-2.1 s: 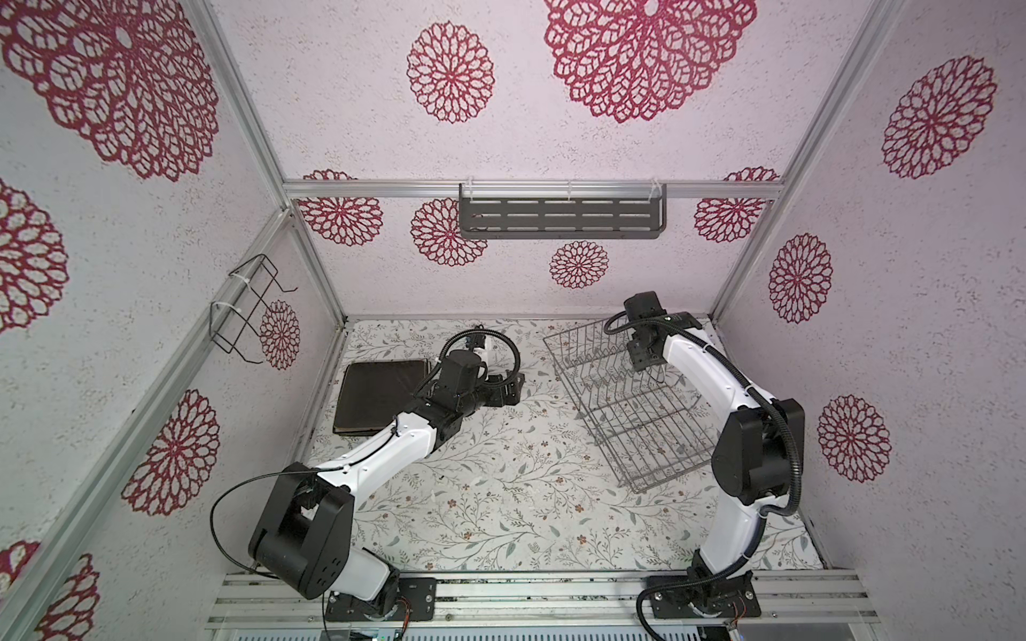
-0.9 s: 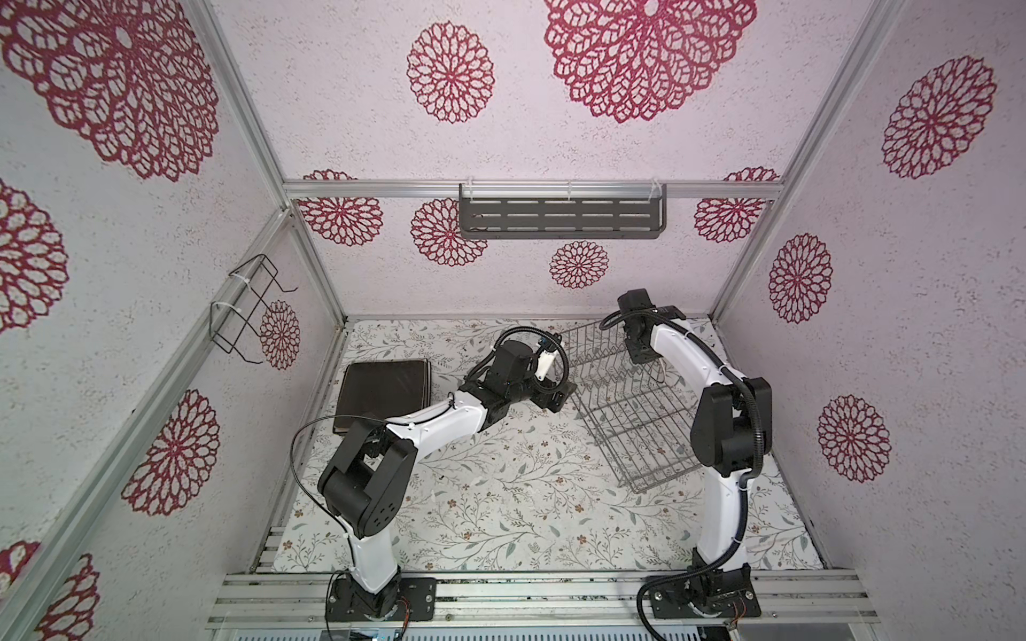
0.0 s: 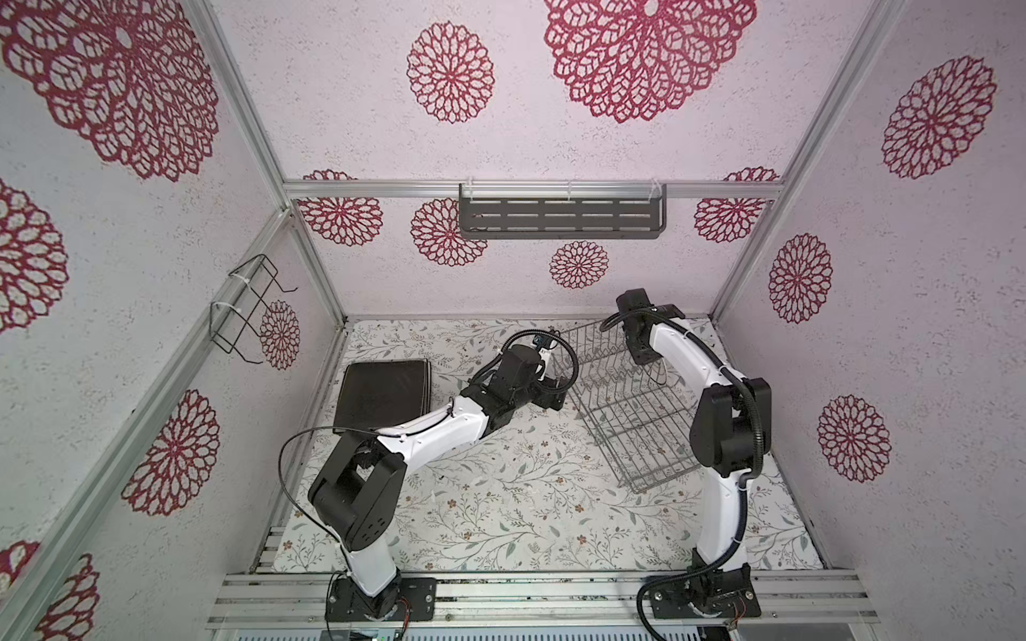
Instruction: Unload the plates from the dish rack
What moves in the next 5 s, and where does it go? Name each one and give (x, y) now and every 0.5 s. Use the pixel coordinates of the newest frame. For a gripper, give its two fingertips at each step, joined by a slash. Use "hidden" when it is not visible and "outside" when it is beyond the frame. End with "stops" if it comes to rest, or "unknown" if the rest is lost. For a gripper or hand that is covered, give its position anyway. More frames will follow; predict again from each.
white plate with dark rim: hidden hidden hidden hidden (602, 354) (590, 362) (584, 361) (581, 361) (579, 359) (577, 358) (551, 361)
robot's left gripper: (535, 367)/(570, 382) (524, 370)/(561, 378) (472, 374)/(509, 364) (463, 373)/(495, 356) (497, 366)/(526, 352) (520, 364)/(546, 349) (526, 366)/(548, 353) (540, 369)/(553, 362) (543, 366)/(549, 363) (544, 365)/(546, 363) (523, 368)/(525, 367)
robot's right gripper: (659, 351)/(662, 350) (662, 335)/(666, 333) (682, 326)/(686, 325) (655, 355)/(659, 356) (616, 373)/(618, 375) (603, 389)/(604, 391) (599, 385)/(600, 386) (594, 385)/(595, 387) (594, 383)/(595, 385) stops

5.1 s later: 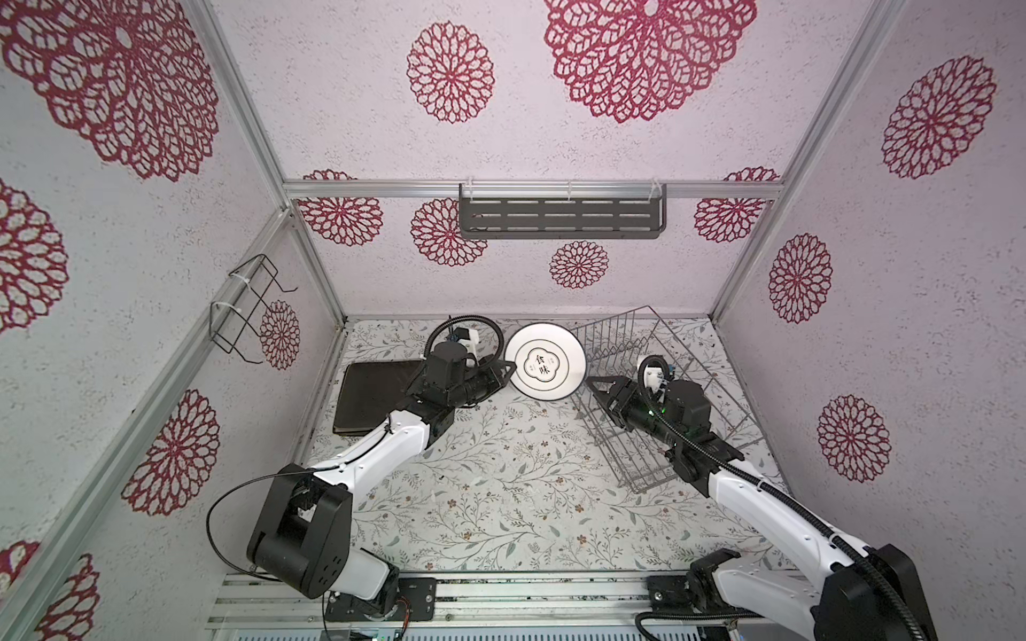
white plate with dark rim: (545, 362) (518, 362) (507, 375) (500, 391) (497, 394) stops
robot's left gripper: (514, 367)/(515, 366) (487, 369)/(488, 367) (475, 383)/(477, 382) (473, 395)/(475, 393) (471, 400)/(473, 398) (469, 405)/(477, 396) (464, 415)/(479, 400) (452, 412)/(478, 390) (419, 379)/(454, 363) (386, 387)/(429, 379) (367, 393)/(413, 387)
robot's right gripper: (586, 380)/(594, 393) (586, 381)/(595, 395) (584, 378)/(595, 393) (581, 381)/(593, 397) (578, 383)/(592, 399) (577, 384)/(592, 400) (579, 389)/(595, 405) (587, 386)/(609, 403) (616, 397)/(649, 408) (641, 395)/(680, 405) (651, 399)/(693, 407)

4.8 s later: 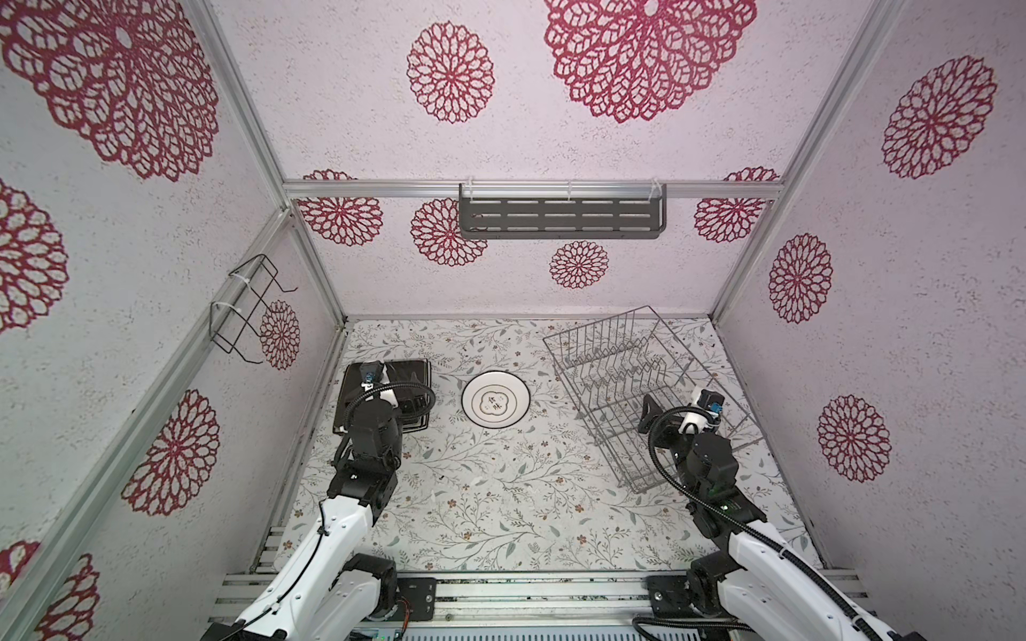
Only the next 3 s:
robot's left gripper: (367, 383)/(413, 376) (374, 408)/(419, 406) (373, 405)/(417, 401) (352, 411)/(394, 400) (347, 392)/(388, 381) (347, 400)/(387, 388) (348, 401)/(387, 389)
robot's right gripper: (646, 397)/(687, 406) (653, 401)/(696, 410) (659, 398)/(704, 406) (662, 400)/(706, 409) (663, 409)/(708, 415) (663, 397)/(705, 401) (662, 396)/(704, 401)

